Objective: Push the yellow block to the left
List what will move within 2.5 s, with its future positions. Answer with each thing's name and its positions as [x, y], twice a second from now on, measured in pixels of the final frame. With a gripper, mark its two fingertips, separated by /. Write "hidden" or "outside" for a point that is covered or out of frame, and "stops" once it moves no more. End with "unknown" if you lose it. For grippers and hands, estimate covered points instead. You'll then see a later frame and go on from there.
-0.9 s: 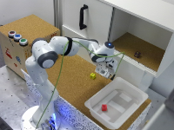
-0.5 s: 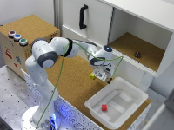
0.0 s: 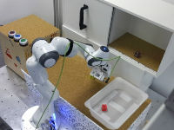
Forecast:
yellow block: [93, 76] [92, 76] [88, 74] [83, 71] [77, 68] [72, 65]
gripper: [101, 76]/[95, 73] [96, 75]/[96, 74] [93, 73]/[92, 73] [88, 70]/[88, 70] [82, 67]/[82, 66] [76, 63]/[76, 63]

